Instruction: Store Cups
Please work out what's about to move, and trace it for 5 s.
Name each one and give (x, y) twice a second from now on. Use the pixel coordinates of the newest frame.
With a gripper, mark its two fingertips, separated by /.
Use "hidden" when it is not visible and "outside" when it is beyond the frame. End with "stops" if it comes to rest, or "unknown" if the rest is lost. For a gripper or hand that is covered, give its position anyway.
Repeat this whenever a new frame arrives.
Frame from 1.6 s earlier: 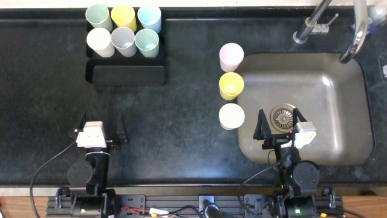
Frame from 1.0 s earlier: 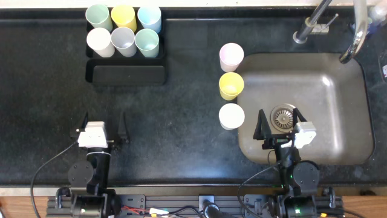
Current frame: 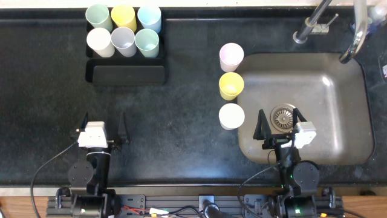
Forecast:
pink cup: (231, 58) (231, 58) (231, 58) (231, 58) (222, 54) (200, 45) (178, 36) (130, 52) (97, 64) stops
robot's left gripper: (88, 113)/(121, 113) (100, 64)/(133, 72) (188, 22)/(220, 20) (198, 48)/(227, 42) (201, 53)/(229, 46) (215, 55)/(216, 55) (181, 48)/(181, 48) (84, 60)/(85, 59) (87, 77)/(87, 77) (86, 71)/(87, 70) (90, 74)/(90, 73)

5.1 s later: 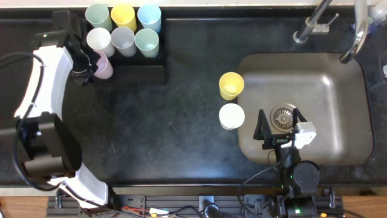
yellow cup: (231, 86) (231, 86) (231, 86) (231, 86) (231, 86) (231, 86) (199, 69) (130, 60) (117, 58) (121, 61) (123, 65)
robot's left gripper: (90, 74)/(91, 73) (87, 84)/(97, 67) (99, 65)/(120, 40) (202, 81)/(232, 75) (204, 86)/(232, 80) (204, 89)/(229, 83) (202, 76)/(203, 75) (104, 65)/(104, 64) (107, 66)/(107, 65) (112, 70)/(112, 69) (113, 74)/(117, 70)

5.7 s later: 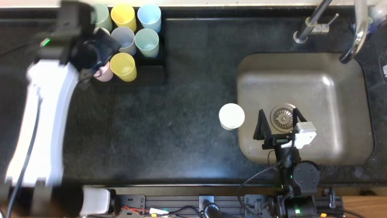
robot's left gripper: (90, 74)/(110, 47) (74, 135)/(102, 119) (76, 106)/(114, 107) (92, 111)/(125, 114) stops
robot's right gripper: (262, 110)/(294, 109) (262, 110)/(294, 109) (262, 110)/(294, 109) (262, 110)/(294, 109) (262, 110)/(294, 109) (262, 111)/(294, 109) (270, 104)/(308, 105) (239, 121)/(266, 107) (239, 120)/(263, 104) (238, 116)/(260, 101) (240, 113)/(258, 101)

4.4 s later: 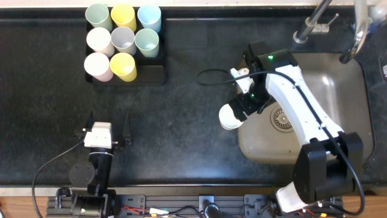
white cup: (232, 116) (234, 114) (225, 95) (188, 46) (158, 51) (155, 62) (156, 65) (155, 69) (155, 70) (154, 70) (152, 70)
robot's right gripper: (239, 117)/(261, 102) (238, 113)/(260, 99) (248, 106)/(248, 106) (199, 38)/(199, 38) (166, 48)/(166, 48) (165, 56)/(165, 55) (166, 58)/(166, 58) (163, 65)/(163, 65) (165, 65)/(165, 65) (165, 66)/(165, 66) (159, 73)/(173, 56)

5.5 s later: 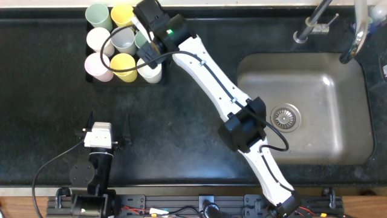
robot's right gripper: (151, 56)/(171, 34) (180, 29)/(209, 11) (274, 60)/(316, 60) (268, 80)/(305, 81) (261, 105)/(295, 100) (263, 108)/(295, 105) (275, 104)/(309, 105) (279, 111)/(312, 114) (285, 108)/(321, 112) (276, 108)/(312, 109) (273, 108)/(307, 110)

